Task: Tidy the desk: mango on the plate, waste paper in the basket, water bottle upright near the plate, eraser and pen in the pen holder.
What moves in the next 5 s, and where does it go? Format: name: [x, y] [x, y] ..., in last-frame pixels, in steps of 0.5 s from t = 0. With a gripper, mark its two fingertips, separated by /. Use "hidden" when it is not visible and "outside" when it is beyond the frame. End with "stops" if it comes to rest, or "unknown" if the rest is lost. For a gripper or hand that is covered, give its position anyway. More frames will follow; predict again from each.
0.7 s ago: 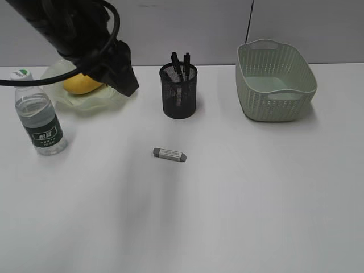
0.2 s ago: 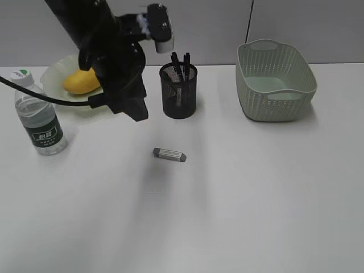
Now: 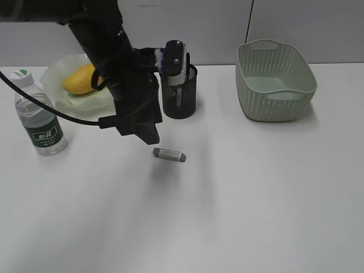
grey and white eraser: [169, 155] [169, 155] [169, 155] [169, 158] [168, 160] [171, 72] [175, 12] [181, 42] [175, 69] [178, 87] [181, 99]
robot's left gripper: [154, 121]/[151, 139] [171, 143]/[167, 160] [178, 143]/[174, 159] [176, 148]/[173, 164] [173, 157]/[173, 162] [192, 65]/[195, 70] outside/[183, 1] [184, 31]/[189, 33] [178, 54]/[183, 55] [174, 57]/[194, 61] outside

